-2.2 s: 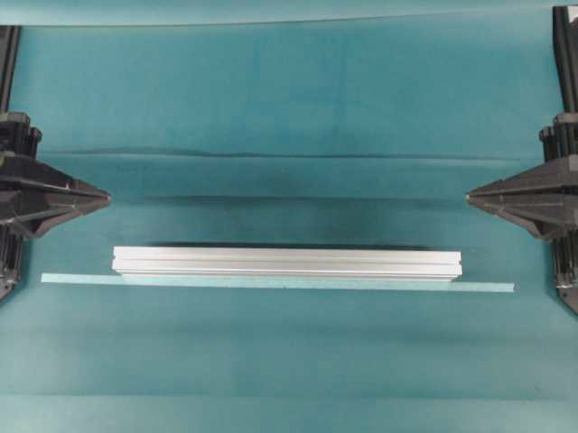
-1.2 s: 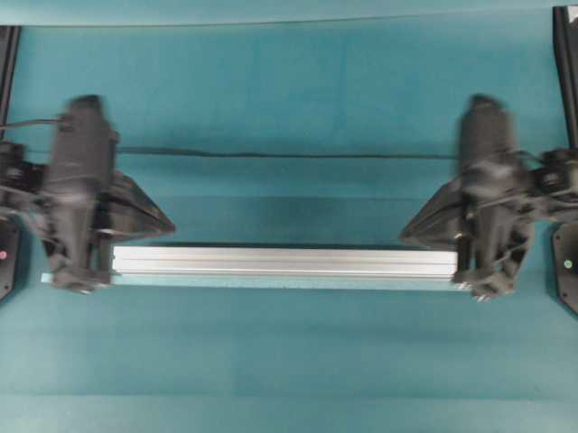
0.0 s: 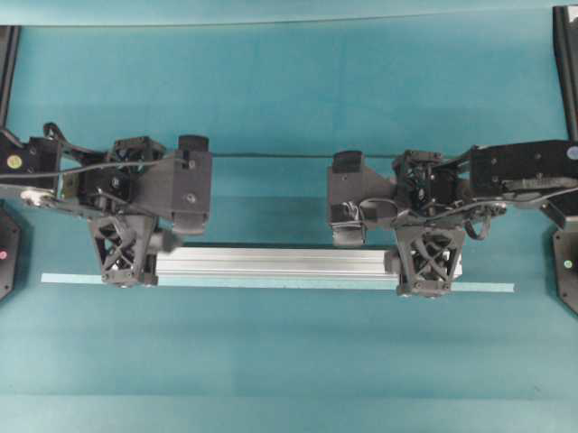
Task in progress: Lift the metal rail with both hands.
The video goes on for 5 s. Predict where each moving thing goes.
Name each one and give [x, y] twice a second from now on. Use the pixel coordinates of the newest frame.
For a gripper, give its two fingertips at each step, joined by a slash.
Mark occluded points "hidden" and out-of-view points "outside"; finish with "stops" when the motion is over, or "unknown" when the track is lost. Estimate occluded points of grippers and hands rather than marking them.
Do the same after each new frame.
silver metal rail: [287, 262] [287, 262] [287, 262] [287, 262] [287, 262] [287, 262] [287, 263] [286, 264] [288, 257] [287, 246] [290, 227]
robot's left gripper: [200, 223]/[197, 247] [204, 216]/[197, 277] [206, 228]/[203, 285] [211, 231]/[209, 286] [213, 233]/[212, 287] [208, 251]/[209, 278] [208, 256]/[208, 277] [206, 257]/[206, 278] [202, 249]/[202, 271] [194, 233]/[195, 257] [195, 214]/[196, 242]
robot's right gripper: [382, 272]/[382, 229] [377, 285]/[377, 226] [383, 295]/[385, 239] [383, 292]/[384, 238] [375, 295]/[376, 242] [374, 282]/[376, 257] [375, 282]/[376, 259] [374, 284]/[376, 261] [382, 278]/[384, 254] [394, 271]/[396, 245] [407, 257]/[409, 228]

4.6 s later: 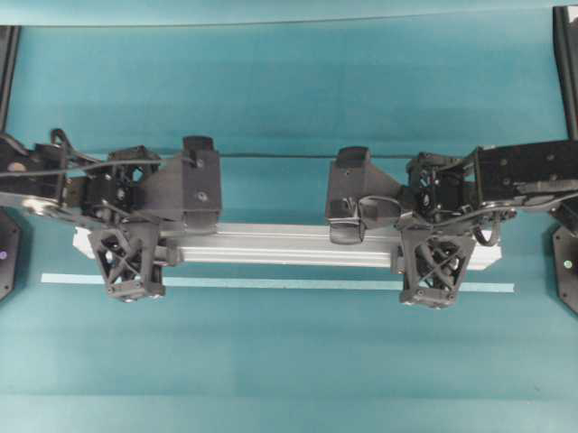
silver metal rail: [287, 244] [291, 222] [294, 201] [291, 172] [292, 160] [295, 170] [295, 201] [288, 227] [284, 240] [283, 249] [284, 256]
robot's left gripper: [195, 231]/[195, 256] [196, 210]/[197, 238] [189, 191]/[191, 221] [173, 162]/[175, 196] [185, 155]/[188, 190] [190, 158]/[192, 193] [192, 192]/[195, 221] [187, 220]/[189, 244] [193, 228]/[195, 252] [205, 238]/[207, 260] [206, 243]/[207, 264]
robot's right gripper: [396, 270]/[398, 243] [410, 253]/[411, 224] [419, 232]/[421, 200] [418, 208]/[421, 172] [425, 200]/[428, 163] [428, 203]/[430, 166] [404, 235]/[406, 204] [383, 252]/[383, 224] [377, 261]/[378, 236] [369, 271]/[370, 247] [371, 279]/[371, 255]

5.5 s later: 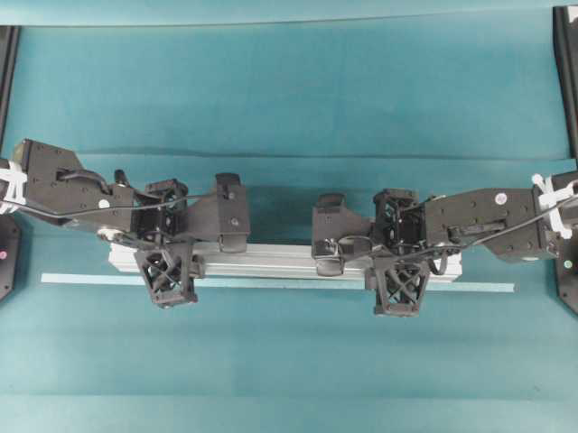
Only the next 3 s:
robot's left gripper: [209, 246]/[211, 267] [212, 247]/[214, 268] [209, 253]/[211, 274] [212, 254]/[214, 275] [213, 254]/[215, 275] [213, 254]/[215, 275] [219, 259]/[220, 282]
robot's right gripper: [370, 283]/[371, 260] [374, 284]/[374, 262] [373, 280]/[373, 257] [372, 281]/[372, 258] [367, 283]/[369, 260] [369, 305]/[373, 255] [365, 306]/[372, 256]

